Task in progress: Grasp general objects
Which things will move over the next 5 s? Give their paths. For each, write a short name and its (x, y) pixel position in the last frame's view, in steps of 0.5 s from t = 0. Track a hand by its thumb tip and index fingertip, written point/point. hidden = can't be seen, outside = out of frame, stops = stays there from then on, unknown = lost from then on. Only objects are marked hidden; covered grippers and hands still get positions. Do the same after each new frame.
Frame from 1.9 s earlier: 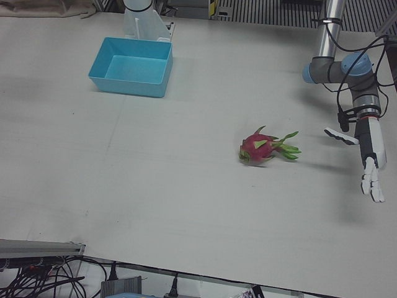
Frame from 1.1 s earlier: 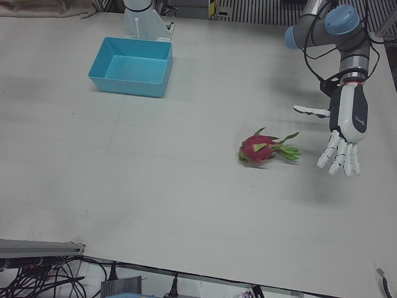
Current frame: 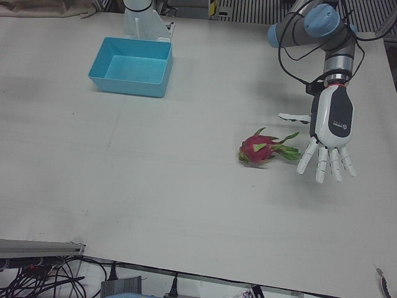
five-fingered robot hand: (279, 115)/(300, 173) (279, 113)/(297, 166) (279, 111)/(294, 159) (263, 107)/(274, 157) (239, 101)/(243, 160) (237, 108)/(248, 161) (234, 114)/(253, 162) (232, 117)/(253, 164) (231, 120)/(252, 167) (229, 123)/(252, 169) (228, 125)/(252, 171)

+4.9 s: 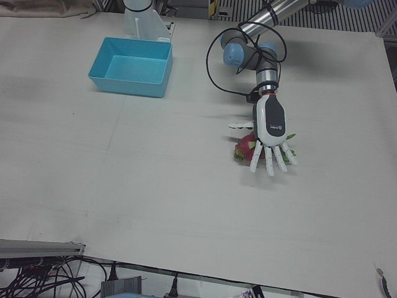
pink dragon fruit: (261, 148) (261, 149) (261, 149) (261, 149) (261, 149) (261, 150) (260, 150) (258, 149) (257, 146) (251, 140) (237, 135)
five-fingered robot hand: (228, 125)/(252, 171) (227, 125)/(251, 169) (227, 124)/(250, 167) (226, 123)/(249, 165) (226, 125)/(248, 166) (225, 126)/(247, 168) (225, 128)/(247, 168) (225, 131)/(248, 167) (225, 131)/(248, 164) (221, 128)/(244, 156) (214, 126)/(229, 150)

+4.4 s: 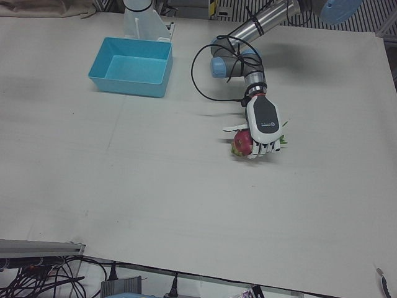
pink dragon fruit: (254, 142) (241, 136) (227, 131) (212, 126) (190, 124) (169, 116) (149, 90) (129, 64) (124, 52) (122, 43) (120, 34)
five-fingered robot hand: (223, 129)/(248, 157) (216, 126)/(233, 152) (208, 124)/(217, 146) (197, 120)/(199, 141) (178, 113)/(172, 136) (158, 101)/(146, 125) (140, 71)/(126, 93) (121, 40)/(107, 62) (117, 27)/(103, 50) (117, 18)/(102, 42) (117, 9)/(101, 33)

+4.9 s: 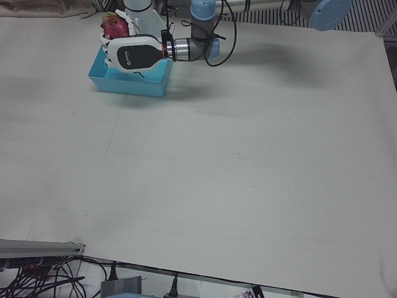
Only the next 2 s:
pink dragon fruit: (120, 37) (118, 28) (116, 18) (117, 28) (118, 36)
five-fingered robot hand: (116, 11)/(101, 36) (119, 6)/(99, 25) (121, 1)/(97, 14) (124, 0)/(91, 12) (126, 0)/(86, 12)

